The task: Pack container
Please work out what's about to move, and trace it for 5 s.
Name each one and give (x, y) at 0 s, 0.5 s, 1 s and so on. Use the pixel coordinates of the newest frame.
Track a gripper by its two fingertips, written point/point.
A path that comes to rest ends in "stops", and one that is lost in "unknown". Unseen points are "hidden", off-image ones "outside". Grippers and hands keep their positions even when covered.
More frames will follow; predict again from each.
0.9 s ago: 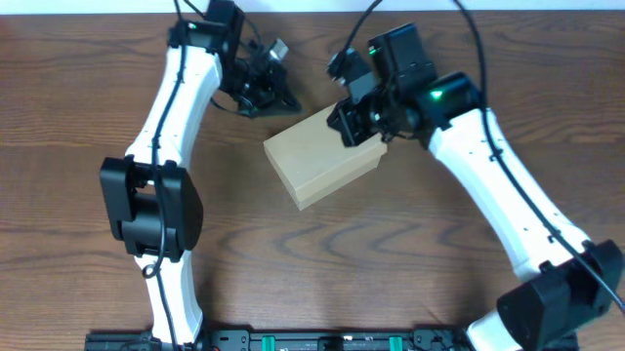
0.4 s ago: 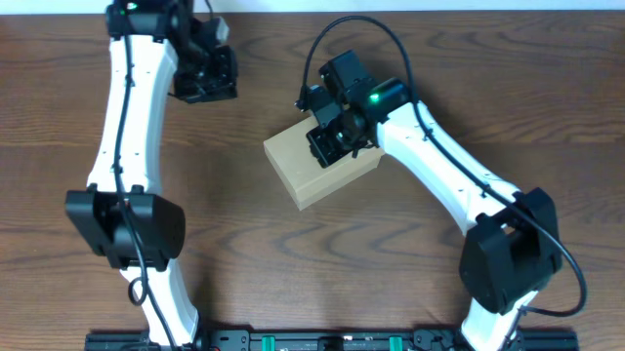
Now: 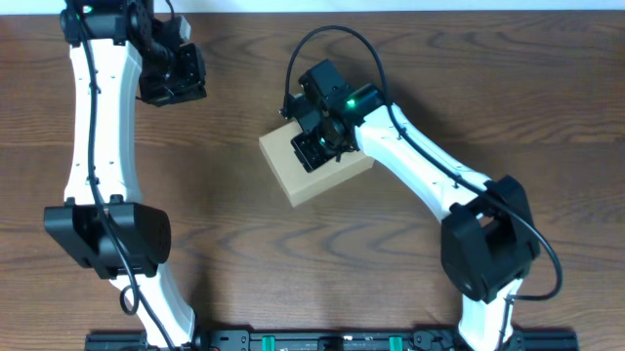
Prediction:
robot's left gripper: (203, 94)/(203, 94) (201, 93)/(202, 93) (163, 87)/(200, 77) (126, 113)/(182, 99) (125, 200)/(179, 189) (194, 203)/(239, 216) (183, 195)/(232, 205) (171, 188)/(222, 196) (171, 210)/(221, 217) (162, 215)/(212, 219) (161, 215)/(211, 219)
robot's right gripper: (300, 159)/(300, 159) (294, 148)/(294, 148) (298, 130)/(332, 111) (344, 138)/(389, 112) (398, 189)/(439, 156) (401, 210)/(442, 173) stops

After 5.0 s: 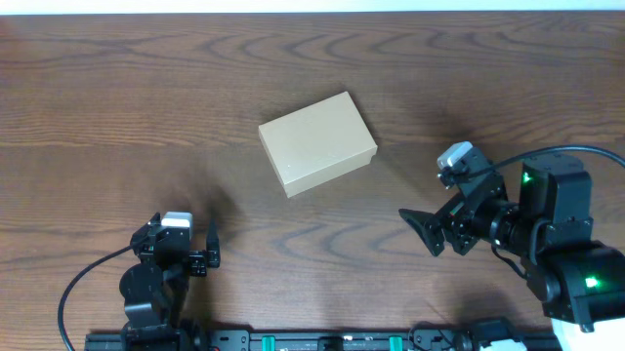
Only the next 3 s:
robot's right gripper: (401, 211)/(442, 173) (416, 211)/(464, 178) (428, 226)/(479, 206) (431, 231)/(482, 225) (435, 234)/(486, 230) stops

